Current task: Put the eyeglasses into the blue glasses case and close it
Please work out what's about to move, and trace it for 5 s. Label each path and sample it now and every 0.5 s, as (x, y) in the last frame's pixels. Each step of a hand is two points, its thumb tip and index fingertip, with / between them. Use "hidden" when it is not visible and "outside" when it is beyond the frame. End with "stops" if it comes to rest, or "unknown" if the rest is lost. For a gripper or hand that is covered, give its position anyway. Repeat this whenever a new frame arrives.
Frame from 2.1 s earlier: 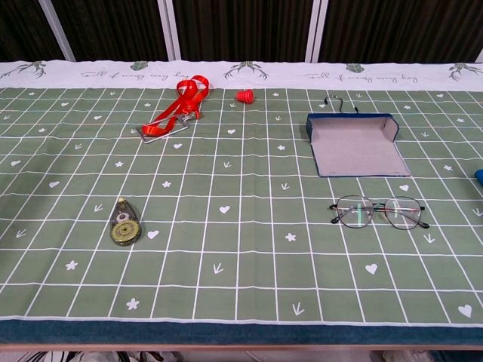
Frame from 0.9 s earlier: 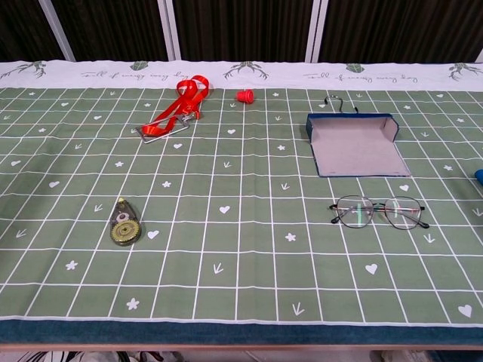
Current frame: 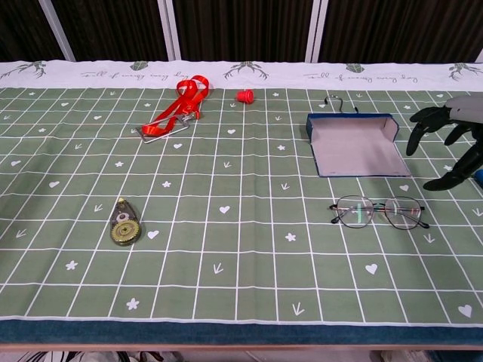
black wire-frame eyeglasses: (379, 212) (379, 212) (379, 212) (379, 212) (380, 212) (380, 210) (376, 207) (375, 206) (373, 197) (370, 158) (366, 126)
five-fingered robot hand: (425, 186)/(409, 154) (399, 199)/(390, 172) (380, 208)/(378, 188) (376, 209)/(381, 194) (377, 208)/(381, 198) (377, 206)/(380, 200) (373, 202)/(376, 198) (372, 202)/(376, 199) (370, 192)/(374, 190) (369, 154)/(371, 151) (365, 121)/(366, 117)

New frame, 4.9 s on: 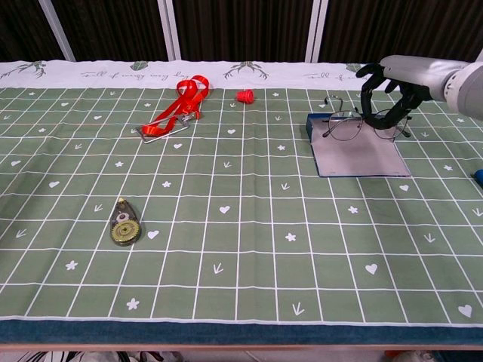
black wire-frame eyeglasses: (367, 125) (362, 130) (359, 134) (353, 133) (352, 130) (351, 130) stops
five-fingered robot hand: (366, 120)/(368, 116) (361, 126)/(361, 122) (358, 130)/(359, 127) (352, 129)/(353, 125) (351, 126)/(351, 123) (352, 125)/(347, 116) (354, 119)/(338, 94) (363, 123)/(342, 87) (394, 169)/(367, 122) (393, 180)/(370, 138) (378, 179)/(358, 143)

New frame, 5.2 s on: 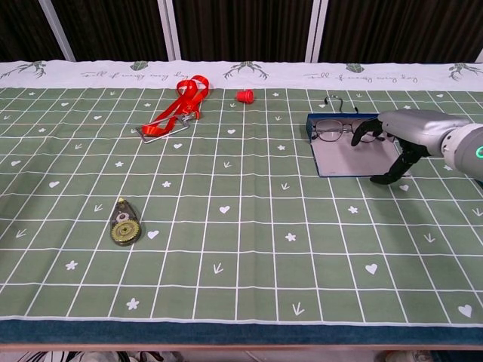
black wire-frame eyeglasses: (348, 130) (348, 130) (348, 130) (348, 130) (346, 127) (344, 120) stops
blue glasses case: (356, 144) (356, 144) (356, 144) (356, 142) (355, 137) (352, 126) stops
five-fingered robot hand: (371, 179)/(353, 145) (367, 178)/(351, 147) (365, 177)/(350, 149) (365, 174)/(351, 150) (365, 165)/(352, 148) (362, 143)/(352, 133) (360, 131)/(353, 123) (357, 130)/(353, 123) (354, 133)/(352, 127) (350, 131)/(348, 126) (349, 130)/(349, 126)

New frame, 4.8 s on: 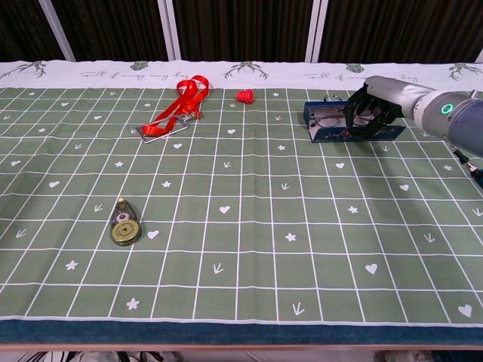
black wire-frame eyeglasses: (343, 118) (343, 119) (342, 134) (349, 140) hidden hidden hidden hidden hidden hidden hidden
blue glasses case: (352, 122) (352, 124) (355, 135) (358, 142) (354, 141) (351, 135) (351, 132) (354, 131) (359, 130) (364, 134) (364, 134)
five-fingered robot hand: (349, 131)/(349, 127) (347, 128)/(347, 124) (357, 132)/(356, 127) (359, 132)/(359, 127) (346, 127)/(346, 123) (342, 117)/(342, 113) (343, 113)/(342, 109) (345, 113)/(344, 109) (351, 113)/(350, 108) (357, 118)/(346, 98) (360, 123)/(347, 91)

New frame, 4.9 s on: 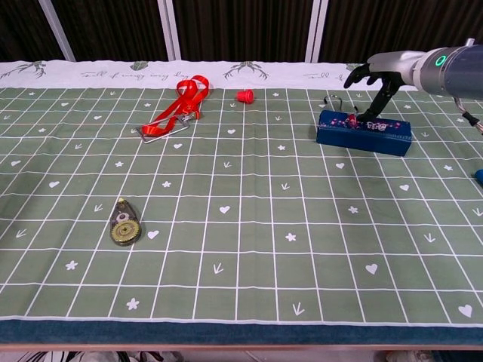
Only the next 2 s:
five-fingered robot hand: (358, 118)/(346, 87) (371, 144)/(352, 109) (370, 144)/(355, 115) (368, 138)/(356, 109) (374, 141)/(352, 89)

